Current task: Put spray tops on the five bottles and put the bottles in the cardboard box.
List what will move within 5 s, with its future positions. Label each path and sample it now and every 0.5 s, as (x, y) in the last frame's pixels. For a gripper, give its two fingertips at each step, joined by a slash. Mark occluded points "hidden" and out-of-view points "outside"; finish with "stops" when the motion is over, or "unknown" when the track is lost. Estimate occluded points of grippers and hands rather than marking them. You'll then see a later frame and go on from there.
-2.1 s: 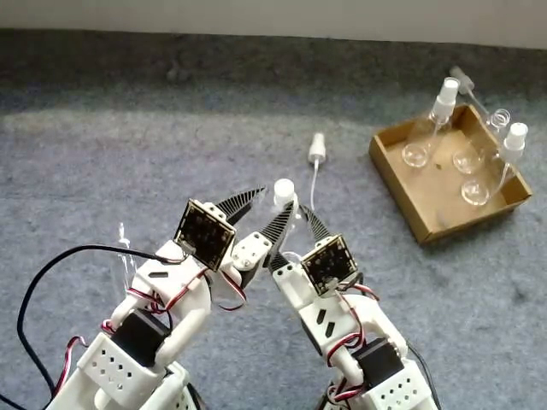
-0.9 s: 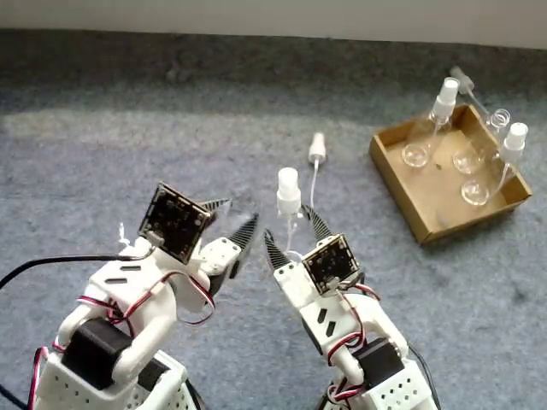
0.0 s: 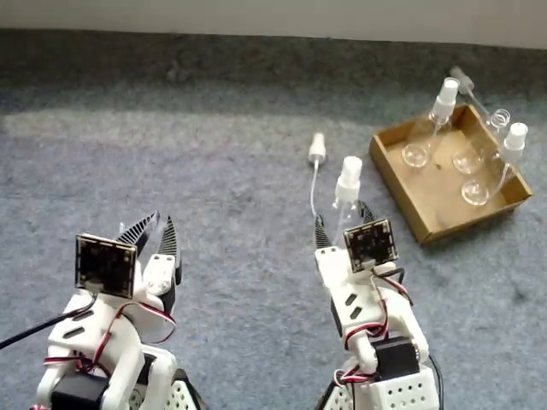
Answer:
clear bottle with white spray top: (344, 218) (389, 192) (434, 167) (456, 150) (449, 146) (446, 140) (443, 138) (440, 140) stops
clear plastic bottle: (426, 138) (426, 138) (426, 138) (426, 138) (426, 138) (426, 138) (426, 135) (427, 131) (428, 128) (439, 136) (444, 146)
white spray top with tube: (442, 108) (442, 108) (442, 108) (442, 108) (442, 108) (442, 108) (440, 102) (437, 92) (434, 83) (438, 89) (433, 95)
left gripper: (157, 213)/(169, 216) (166, 230)/(177, 232) (176, 248)/(185, 248) (182, 260)/(190, 260) (182, 261)/(190, 261) stops
right gripper: (318, 214)/(360, 201) (362, 185)/(408, 178) (406, 157)/(456, 156) (429, 141)/(478, 144) (424, 139)/(469, 143) (422, 132)/(465, 137) (421, 129)/(463, 134) (419, 131)/(460, 136) stops

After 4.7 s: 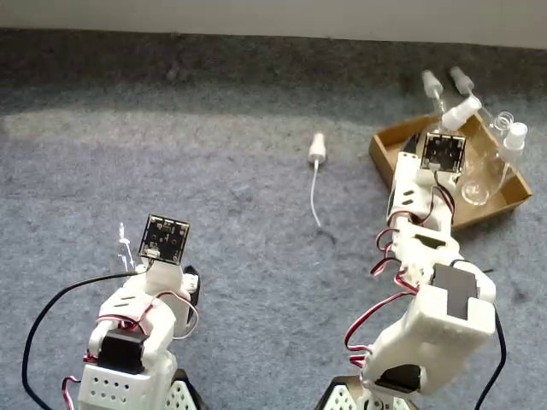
clear bottle with white spray top: (438, 142) (438, 142) (436, 135) (421, 132) (423, 138) (428, 145) (432, 150) stops
left gripper: (183, 266)/(191, 266) (183, 266)/(191, 266) (183, 266)/(191, 266) (183, 266)/(191, 266) (183, 266)/(191, 266) (183, 266)/(191, 266) (183, 266)/(191, 266) (179, 266)/(187, 266) (156, 266)/(165, 265) (119, 262)/(128, 260) (79, 260)/(88, 255)
right gripper: (418, 133)/(459, 138) (417, 133)/(458, 138) (415, 121)/(458, 126) (402, 127)/(444, 132) (401, 137)/(446, 139) (398, 152)/(450, 151) (397, 166)/(455, 162) (401, 172)/(462, 169) (403, 175)/(468, 172) (370, 185)/(437, 177) (310, 204)/(372, 185)

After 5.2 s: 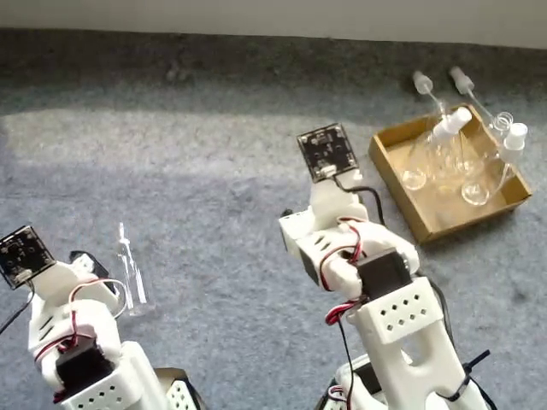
clear plastic bottle: (131, 275) (131, 275) (131, 275) (131, 275) (131, 275) (134, 270) (149, 251) (190, 207) (231, 163) (286, 171) (338, 210)
left gripper: (63, 259)/(73, 253) (52, 271)/(62, 264) (51, 289)/(61, 283) (34, 308)/(43, 301) (17, 326)/(25, 318) (7, 338)/(15, 329) (13, 335)/(21, 327) (36, 314)/(45, 307) (59, 293)/(69, 286) (96, 276)/(106, 272) (132, 265)/(142, 263)
right gripper: (286, 211)/(346, 188) (234, 211)/(287, 184) (185, 224)/(232, 197) (157, 245)/(202, 223) (129, 266)/(172, 249) (117, 271)/(156, 258) (132, 247)/(168, 236) (170, 203)/(210, 190) (209, 159)/(252, 145) (263, 167)/(307, 153) (315, 207)/(359, 194)

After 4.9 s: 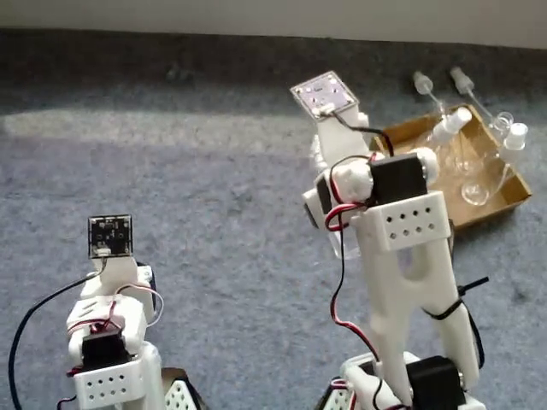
clear plastic bottle: (337, 205) (344, 231) (351, 258) (357, 274) (359, 276) (357, 273) (355, 275) (353, 275) (352, 275) (351, 275) (364, 259)
right gripper: (314, 202)/(358, 189) (322, 226)/(364, 214) (331, 251)/(370, 240) (336, 266)/(375, 256) (337, 267)/(378, 258) (335, 261)/(379, 251) (333, 266)/(376, 258) (332, 264)/(375, 258) (331, 262)/(374, 259) (330, 262)/(369, 259) (340, 244)/(384, 239)

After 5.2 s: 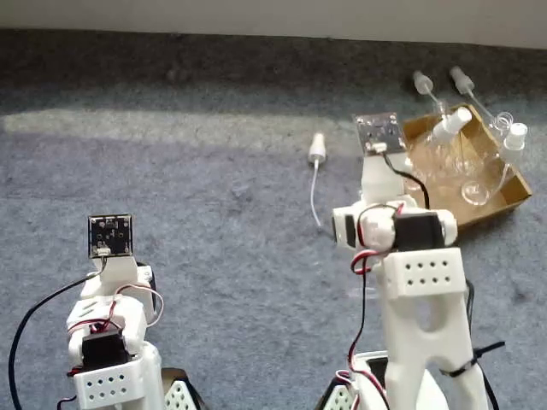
clear plastic bottle: (369, 252) (375, 236) (371, 231) (377, 230) (381, 231) (379, 233) (378, 235) (377, 237) (376, 238) (369, 239) (353, 240)
white spray top with tube: (316, 169) (316, 169) (316, 169) (316, 169) (316, 169) (316, 169) (316, 169) (316, 169) (316, 169) (308, 168) (289, 164)
left gripper: (132, 265)/(142, 263) (135, 261)/(145, 260) (132, 246)/(143, 246) (135, 231)/(147, 233) (151, 208)/(163, 211) (191, 183)/(208, 190) (245, 163)/(270, 173) (287, 149)/(321, 156) (304, 149)/(337, 149) (302, 151)/(326, 152) (287, 142)/(312, 144)
right gripper: (344, 237)/(390, 231) (338, 219)/(390, 212) (334, 212)/(386, 205) (343, 209)/(394, 205) (349, 211)/(399, 207) (348, 214)/(397, 209) (347, 215)/(396, 211) (347, 218)/(395, 213) (346, 220)/(394, 215) (339, 222)/(386, 215) (322, 226)/(366, 215)

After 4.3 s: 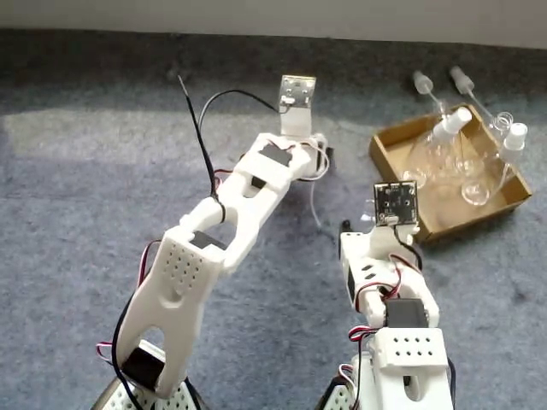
clear plastic bottle: (376, 238) (359, 239) (342, 241) (326, 242) (313, 235) (301, 228) (291, 231) (283, 234) (271, 231) (273, 240) (273, 240)
white spray top with tube: (316, 169) (297, 165) (277, 161) (257, 157) (249, 149) (241, 141) (238, 122) (240, 101) (269, 85) (291, 82) (287, 108)
left gripper: (308, 155)/(332, 155) (293, 146)/(318, 147) (278, 137)/(304, 139) (263, 128)/(291, 132) (251, 122)/(281, 128) (239, 117)/(272, 124) (232, 99)/(268, 108) (229, 78)/(268, 84) (260, 61)/(296, 70) (283, 55)/(318, 66) (281, 83)/(313, 97)
right gripper: (346, 220)/(394, 215) (329, 224)/(374, 215) (312, 228)/(355, 215) (295, 232)/(335, 214) (284, 223)/(322, 204) (272, 213)/(308, 194) (265, 215)/(298, 197) (257, 222)/(290, 201) (241, 223)/(277, 196) (244, 230)/(279, 206) (244, 230)/(279, 206)

